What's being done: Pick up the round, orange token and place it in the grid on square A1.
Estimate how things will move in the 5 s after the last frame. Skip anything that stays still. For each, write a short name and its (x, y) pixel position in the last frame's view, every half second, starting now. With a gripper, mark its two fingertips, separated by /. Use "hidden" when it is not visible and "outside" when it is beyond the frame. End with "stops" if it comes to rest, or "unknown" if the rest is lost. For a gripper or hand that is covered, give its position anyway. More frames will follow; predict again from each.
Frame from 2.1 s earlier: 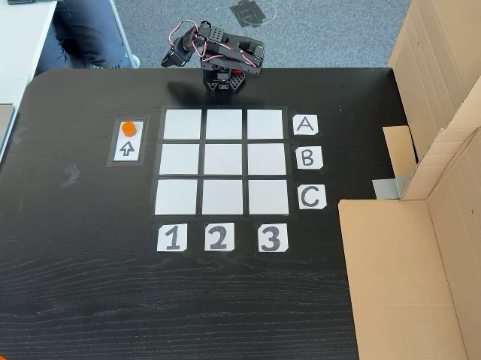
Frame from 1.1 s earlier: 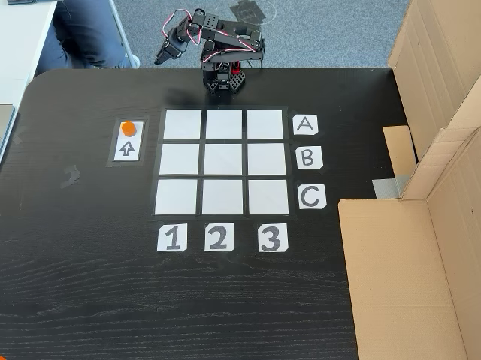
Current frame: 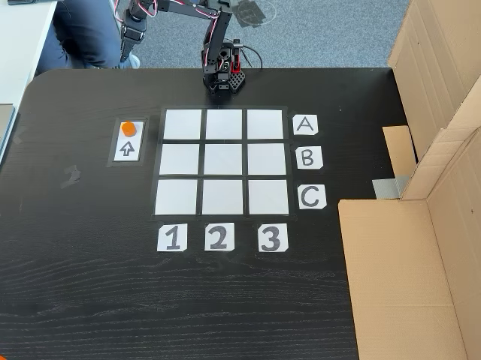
gripper: (122, 52)/(122, 62) (127, 84)/(130, 94) (131, 105)/(135, 117) (129, 111)/(131, 124) (125, 114)/(127, 128) (124, 119)/(126, 133) (123, 121)/(127, 135) (125, 125)/(129, 139) (128, 128)/(132, 141) (128, 129)/(131, 136) (118, 109)/(121, 116)

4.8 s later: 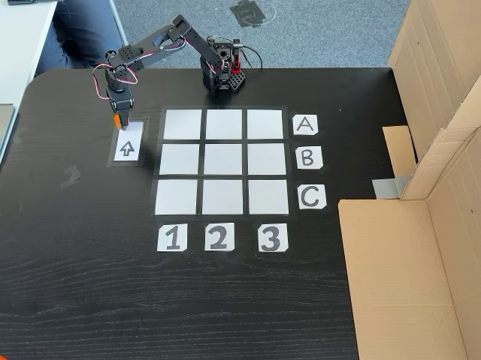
round orange token: (120, 121) (140, 119) (159, 116) (178, 113) (180, 117) stops
gripper: (120, 120)/(123, 127) (127, 95)/(130, 102) (160, 102)/(165, 108) (175, 114)/(181, 120) (178, 119)/(185, 124) (179, 120)/(185, 126) (179, 120)/(185, 126) (169, 118)/(181, 131) (135, 80)/(144, 94) (134, 38)/(132, 51) (149, 52)/(145, 60)

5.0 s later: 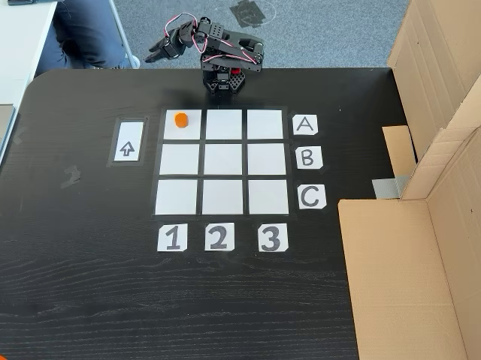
gripper: (149, 52)/(145, 60) (158, 60)/(155, 64) (162, 63)/(162, 63) stops

